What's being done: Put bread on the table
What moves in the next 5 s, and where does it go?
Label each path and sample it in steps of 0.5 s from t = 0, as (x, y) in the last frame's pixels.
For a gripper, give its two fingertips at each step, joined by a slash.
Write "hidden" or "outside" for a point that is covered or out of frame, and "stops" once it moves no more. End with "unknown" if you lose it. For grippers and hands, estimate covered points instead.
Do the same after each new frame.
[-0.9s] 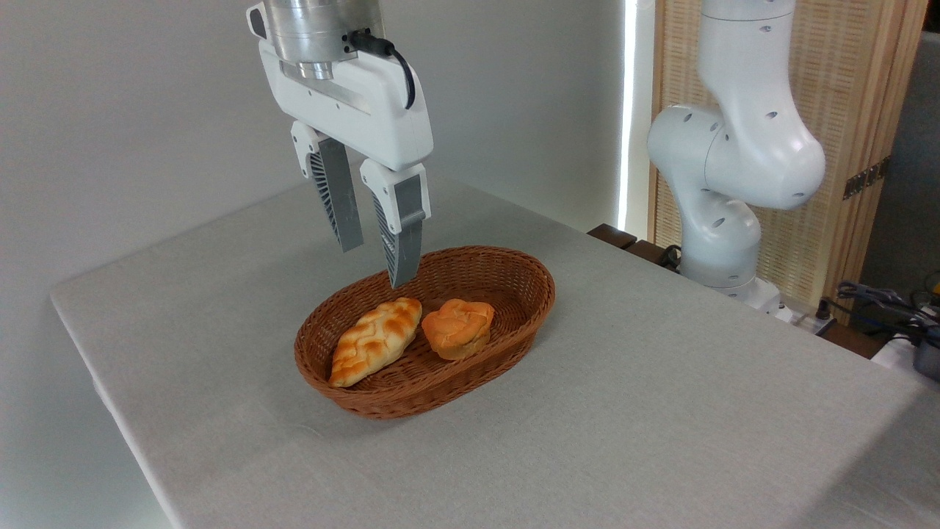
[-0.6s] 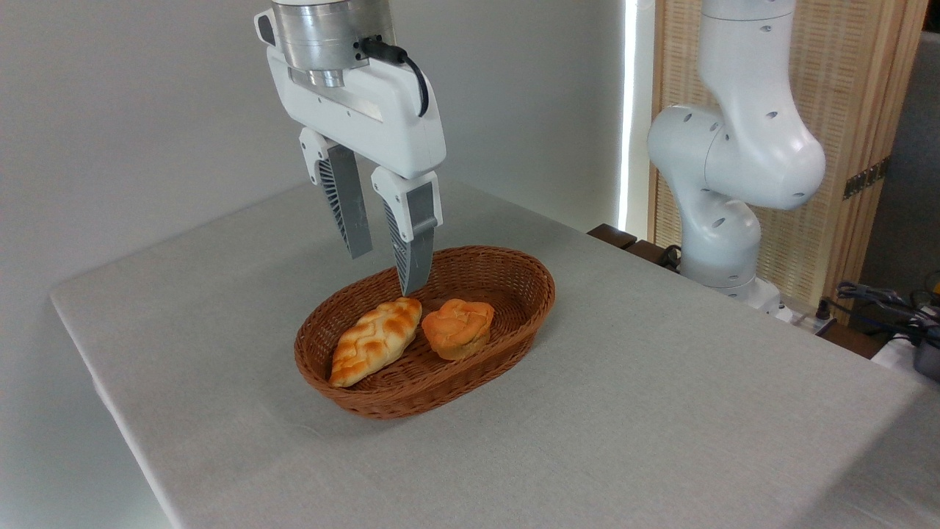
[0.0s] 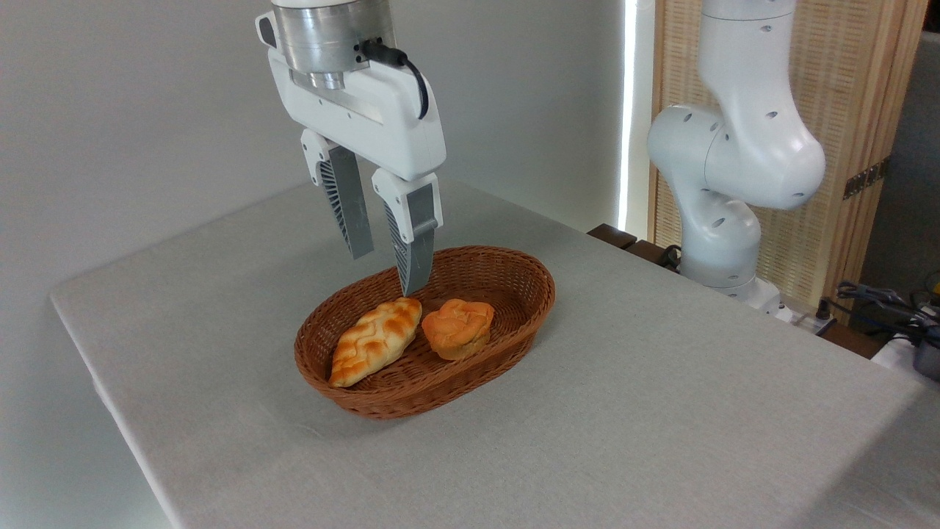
braided bread loaf: (376, 341) (376, 341) (376, 341) (373, 341) (374, 345) (370, 322) (449, 364) (473, 436) (482, 474) stops
robot gripper: (363, 256)/(413, 292) (370, 263)/(407, 300) (369, 307)/(404, 345) (370, 326)/(401, 363) (376, 335)/(392, 353) (372, 307)/(387, 322) (450, 346)/(465, 364) (476, 418)/(488, 440) (468, 429)/(488, 475) (428, 337)/(467, 389) (352, 239)/(400, 274)

